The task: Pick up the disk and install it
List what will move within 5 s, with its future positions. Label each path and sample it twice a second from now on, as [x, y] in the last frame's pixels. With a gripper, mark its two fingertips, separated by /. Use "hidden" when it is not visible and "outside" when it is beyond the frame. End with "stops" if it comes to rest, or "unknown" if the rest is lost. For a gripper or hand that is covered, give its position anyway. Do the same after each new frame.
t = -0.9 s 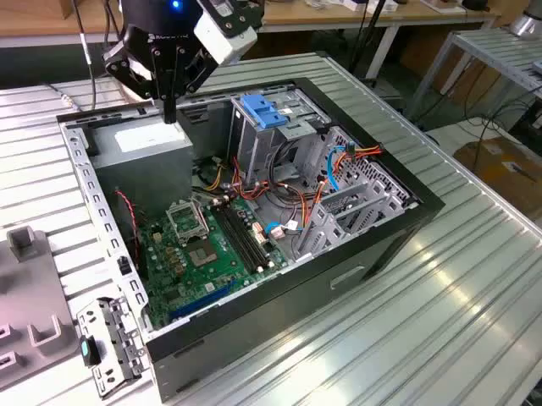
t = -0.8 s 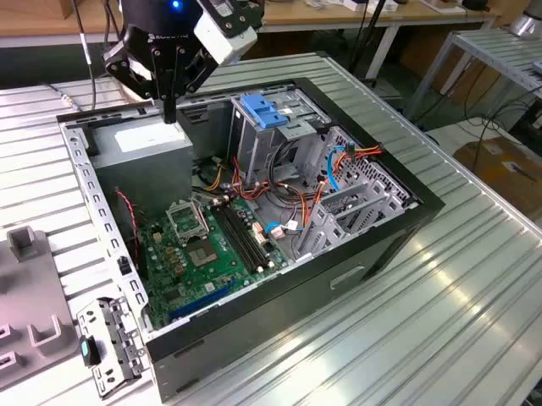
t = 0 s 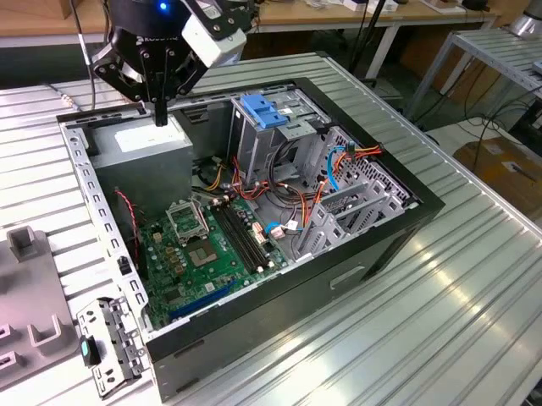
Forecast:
gripper: [162, 124]/[161, 124] [155, 126]/[154, 126] [147, 128]/[147, 128] [142, 129]/[142, 130] [138, 130]/[138, 130] [134, 131]/[134, 132] [131, 132]/[130, 132] [128, 133]/[127, 133] [125, 134]/[125, 134] [123, 135]/[122, 135] [121, 135]/[120, 135]

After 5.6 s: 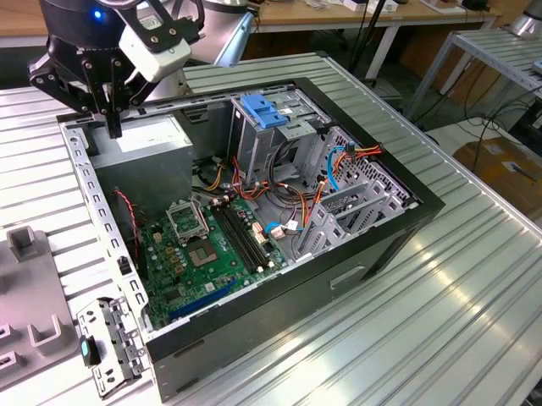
gripper: [118, 136]/[117, 136] [115, 137]/[114, 137] [113, 138]/[112, 138] [111, 138]/[110, 138] [109, 139]/[108, 139] [107, 139]/[106, 140] [104, 140]/[103, 140] [98, 139]/[98, 140] [87, 137]/[86, 137] [74, 137]/[73, 137] [63, 139]/[63, 139]

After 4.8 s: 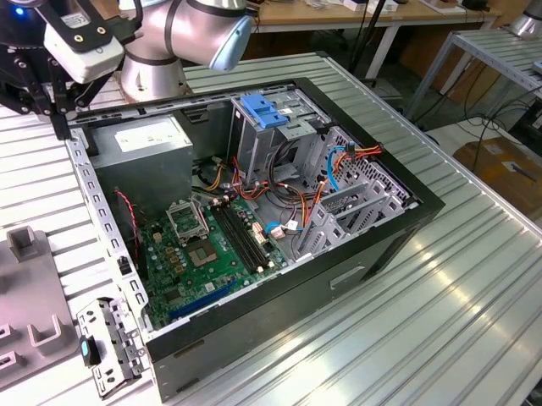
gripper: [66, 138]/[66, 139] [59, 140]/[59, 140] [54, 141]/[53, 141] [47, 142]/[46, 142] [42, 143]/[42, 143] [38, 144]/[37, 144] [34, 145]/[33, 145] [30, 146]/[29, 146] [24, 147]/[24, 147] [21, 147]/[20, 148] [20, 148]/[19, 148]

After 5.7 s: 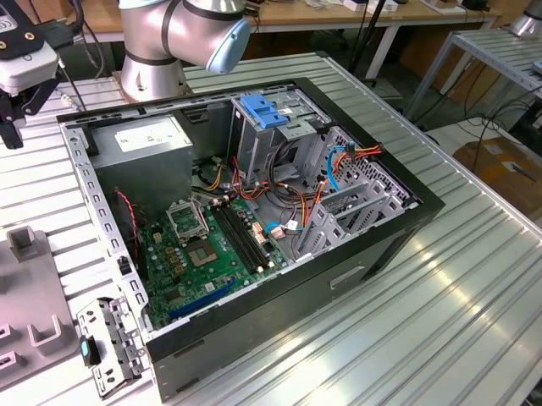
gripper: [18, 148]/[18, 148] [14, 149]/[13, 149] [8, 151]/[7, 151] outside outside outside outside outside outside outside outside

